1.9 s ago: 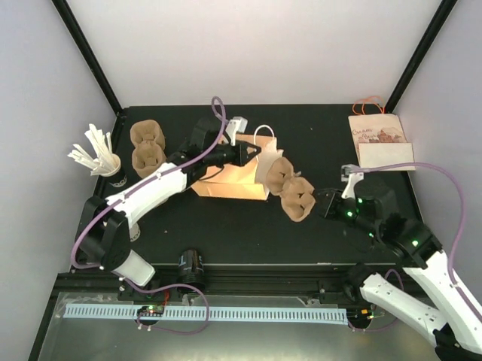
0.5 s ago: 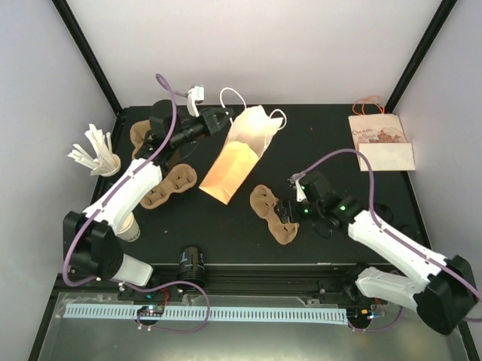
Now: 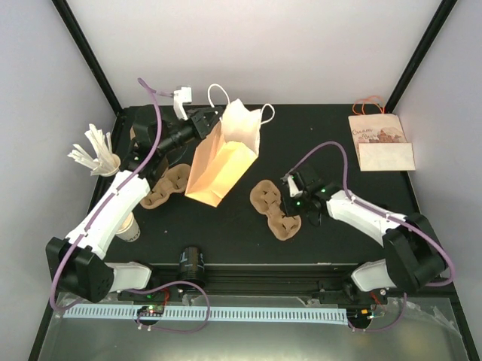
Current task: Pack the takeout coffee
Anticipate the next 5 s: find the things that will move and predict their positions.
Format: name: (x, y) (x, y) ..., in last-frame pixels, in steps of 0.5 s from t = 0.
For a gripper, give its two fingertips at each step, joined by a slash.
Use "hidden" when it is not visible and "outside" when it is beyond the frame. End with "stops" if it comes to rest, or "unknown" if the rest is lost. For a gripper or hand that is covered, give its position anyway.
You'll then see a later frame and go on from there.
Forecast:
brown paper bag with white handles: (224, 153) (230, 159) (227, 161) (226, 160) (224, 160) (223, 159) (225, 170) (226, 181) (228, 191) stops
pulp cup carrier: (275, 210) (273, 210) (271, 210) (270, 210) (270, 209) (269, 209) (264, 192) (260, 174) (255, 157) (253, 161) (252, 167)
left gripper: (222, 109)/(223, 112) (222, 112)/(223, 115) (222, 116)/(223, 119) (219, 115)/(220, 118) (216, 115)/(217, 118) (213, 114)/(214, 117) (220, 127)/(221, 130) (228, 140)/(228, 143) (235, 154)/(235, 157) (235, 150)/(235, 153) (236, 148)/(236, 151)
right gripper: (282, 200)/(285, 215) (276, 213)/(274, 222) (270, 200)/(274, 210) (269, 203)/(273, 212) (267, 207)/(271, 214) (265, 210)/(270, 216) (262, 192)/(266, 197) (259, 173)/(261, 177) (255, 154)/(257, 157) (254, 157)/(255, 161) (255, 163)/(255, 167)

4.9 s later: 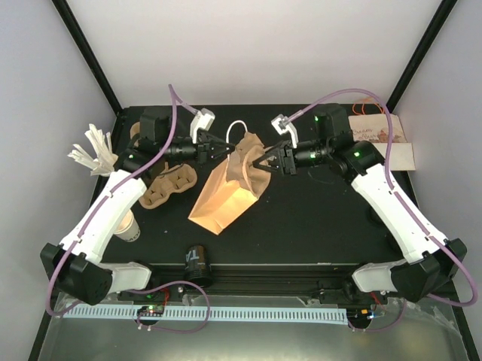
brown paper bag with white handles: (228, 188) (238, 192) (247, 195) (250, 197) (241, 199) (232, 200) (229, 206) (223, 206) (220, 204) (230, 210) (251, 207)
pulp cup carrier: (251, 165) (261, 175) (271, 185) (274, 190) (271, 192) (269, 194) (267, 197) (261, 194) (256, 191) (259, 199) (272, 203)
left gripper: (234, 147)/(234, 150) (245, 157)/(245, 160) (255, 167)/(255, 170) (261, 174)/(261, 177) (257, 176)/(257, 179) (253, 178)/(253, 182) (251, 187)/(251, 190) (252, 192)/(252, 196) (252, 196)/(252, 199) (256, 192)/(256, 195) (269, 172)/(269, 175)
right gripper: (253, 162)/(254, 165) (264, 171)/(264, 175) (274, 181)/(275, 184) (278, 185)/(279, 189) (276, 188)/(277, 192) (274, 191)/(275, 195) (270, 194)/(271, 198) (263, 190)/(264, 193) (259, 184)/(259, 188) (259, 192)/(260, 196) (270, 196)/(271, 200)

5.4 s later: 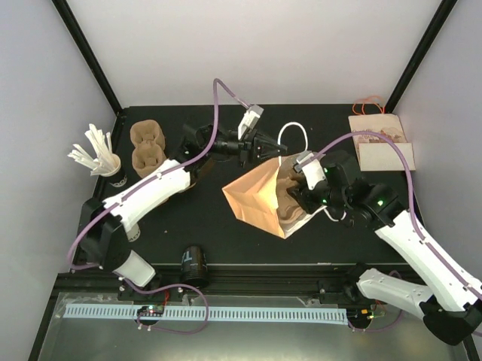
pulp cup carrier: (288, 196) (281, 203) (277, 205) (273, 205) (272, 207) (271, 209) (271, 210) (271, 211) (271, 213) hidden hidden
left gripper: (287, 147)/(287, 151) (271, 154)/(271, 157) (259, 155)/(259, 158) (252, 155)/(252, 158) (249, 155)/(249, 158) (249, 154)/(249, 157) (249, 161)/(249, 164) (248, 162)/(246, 165) (246, 166)/(245, 169) stops
right gripper: (287, 189)/(288, 193) (285, 194)/(288, 197) (276, 196)/(279, 200) (269, 198)/(273, 202) (267, 200)/(271, 204) (266, 201)/(270, 205) (266, 202)/(270, 206) (267, 203)/(270, 207) (265, 207)/(269, 210) (264, 211)/(268, 215) (264, 213)/(268, 217)

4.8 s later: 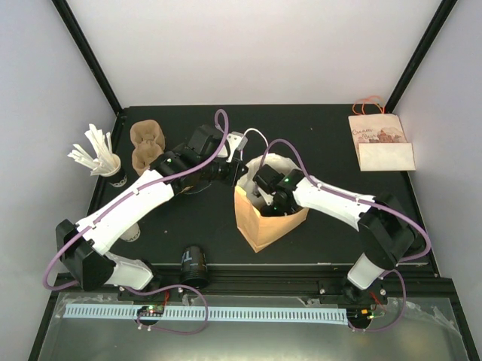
brown paper bag with white handles: (270, 204) (272, 204) (273, 204) (273, 204) (275, 204) (279, 204) (267, 189) (264, 170) (267, 183) (266, 192) (264, 193)
pulp cup carrier: hidden hidden hidden hidden hidden hidden (266, 196) (258, 177) (264, 182) stops
left gripper: (248, 168)/(246, 171) (249, 169)/(247, 172) (251, 169)/(249, 172) (252, 169)/(250, 172) (253, 168)/(251, 171) (254, 166)/(253, 169) (252, 164)/(250, 168) (241, 163)/(238, 168) (248, 186)/(245, 190) (249, 197)/(247, 201) (248, 197)/(246, 201)
right gripper: (264, 213)/(268, 217) (264, 213)/(268, 217) (264, 214)/(267, 217) (263, 214)/(267, 218) (260, 209)/(266, 215) (255, 199)/(265, 211) (262, 176)/(271, 190) (280, 177)/(284, 186) (278, 193)/(282, 201) (274, 212)/(277, 216) (266, 249)/(268, 253)

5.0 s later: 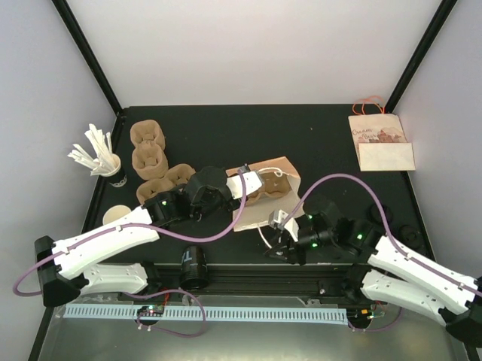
brown paper bag with white handles: (264, 193) (261, 196) (264, 197) (264, 202) (270, 204) (274, 204) (279, 206) (279, 204) (278, 202) (281, 201) (289, 198)
pulp cup carrier: (264, 186) (261, 186) (264, 187) (263, 190) (269, 192) (272, 192) (277, 193) (276, 192) (274, 191) hidden hidden
left gripper: (248, 197)/(246, 201) (246, 205)/(243, 208) (249, 208)/(247, 212) (250, 209)/(248, 213) (259, 202)/(257, 206) (268, 196)/(266, 200) (272, 197)/(270, 201) (275, 199)/(273, 203) (277, 200)/(275, 204) (282, 199)/(279, 203) (282, 201)/(279, 204)
right gripper: (265, 251)/(267, 256) (261, 261)/(264, 265) (266, 252)/(270, 259) (284, 222)/(283, 229) (274, 215)/(277, 221) (274, 217)/(280, 217) (276, 215)/(283, 214) (276, 210)/(284, 208) (276, 206)/(283, 202) (271, 207)/(277, 200) (270, 208)/(276, 201)

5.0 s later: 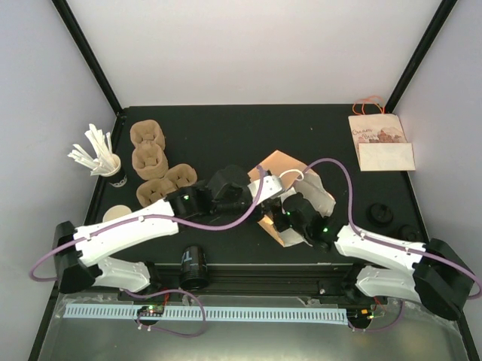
brown paper bag with white handles: (290, 198) (277, 203) (272, 205) (262, 205) (256, 214) (249, 214) (244, 217) (244, 224) (245, 227) (246, 230) (247, 231)
left gripper: (282, 201)/(279, 205) (270, 213)/(268, 217) (264, 215)/(263, 219) (261, 214)/(259, 218) (267, 210)/(266, 214) (230, 191)/(226, 197) (212, 181)/(207, 187) (228, 184)/(221, 190) (235, 184)/(227, 190) (240, 185)/(232, 190) (240, 187)/(232, 193)
right gripper: (270, 208)/(276, 201) (265, 218)/(272, 211) (261, 219)/(268, 212) (252, 219)/(259, 211) (252, 223)/(258, 214) (247, 224)/(253, 215) (242, 226)/(247, 217) (240, 230)/(244, 221) (242, 232)/(248, 223) (245, 232)/(251, 225) (247, 229)/(254, 223)

